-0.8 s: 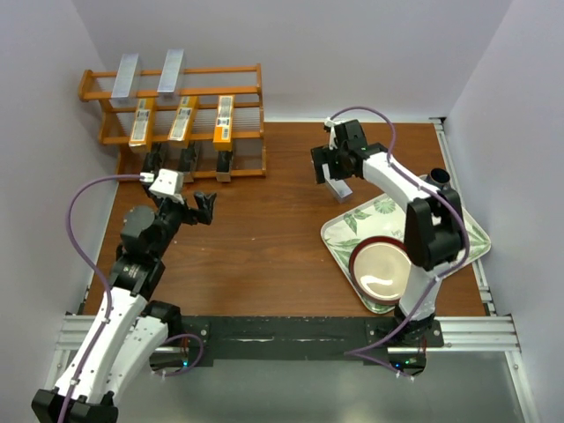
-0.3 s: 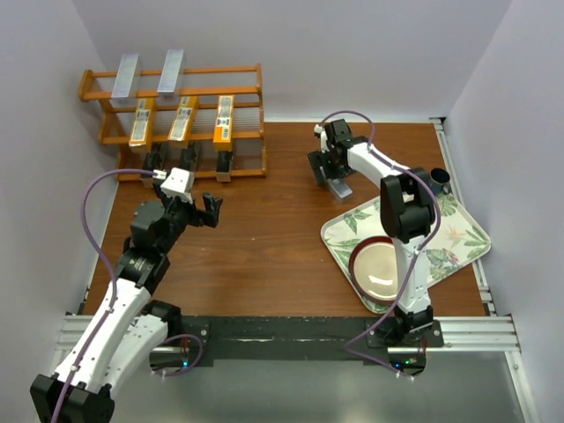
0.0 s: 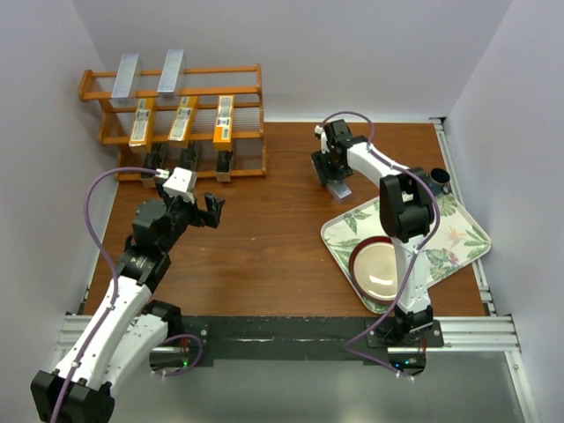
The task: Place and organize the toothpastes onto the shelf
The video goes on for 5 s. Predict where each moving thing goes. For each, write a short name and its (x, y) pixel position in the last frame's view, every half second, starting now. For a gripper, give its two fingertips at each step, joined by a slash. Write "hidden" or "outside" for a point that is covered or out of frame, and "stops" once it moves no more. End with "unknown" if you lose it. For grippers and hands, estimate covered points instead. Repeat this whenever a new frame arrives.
silver toothpaste box: (332, 180) (331, 182) (329, 185) (328, 188) (321, 196) (315, 201) (310, 205) (308, 208) (306, 211) (293, 209) (267, 161)
robot's left gripper: (193, 190)/(223, 199) (197, 191)/(226, 201) (204, 193)/(231, 205) (242, 203)/(268, 219) (291, 215)/(319, 233) (302, 213)/(330, 228) (300, 216)/(319, 226) (300, 216)/(313, 223) (301, 221)/(313, 227) (286, 225)/(299, 231) (254, 183)/(270, 187)
robot's right gripper: (323, 183)/(337, 178) (313, 166)/(329, 161) (317, 174)/(329, 170) (319, 169)/(332, 170) (309, 179)/(322, 181) (305, 189)/(318, 192) (302, 190)/(314, 194) (299, 192)/(312, 195) (290, 188)/(317, 197) (323, 158)/(349, 171) (352, 172)/(379, 184)

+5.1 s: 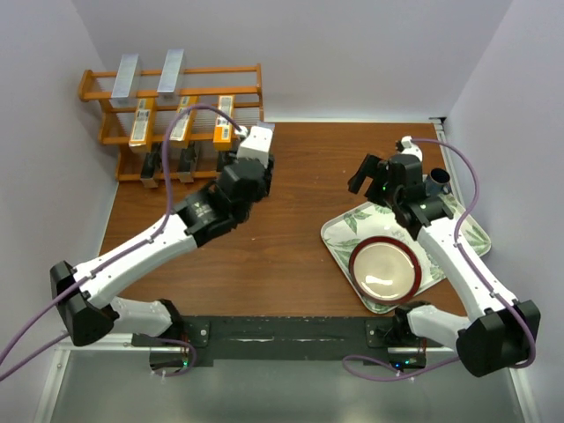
silver toothpaste box: (261, 146) (224, 68) (218, 69) (214, 69) stops
robot's left gripper: (247, 165)/(264, 169) (212, 92)/(230, 94) (201, 83)/(217, 84) (203, 83)/(219, 85) (205, 87)/(220, 88) (206, 88)/(221, 89) (206, 88)/(221, 89) (202, 88)/(227, 90) (184, 69)/(219, 70) (97, 135)/(143, 129) (83, 226)/(119, 211)
robot's right gripper: (351, 181)/(378, 192) (344, 187)/(373, 193) (330, 197)/(359, 196) (328, 199)/(358, 197) (328, 199)/(358, 197) (328, 199)/(357, 196) (327, 201)/(357, 198) (327, 201)/(357, 198) (331, 201)/(362, 199) (365, 188)/(399, 192) (393, 197)/(429, 202)

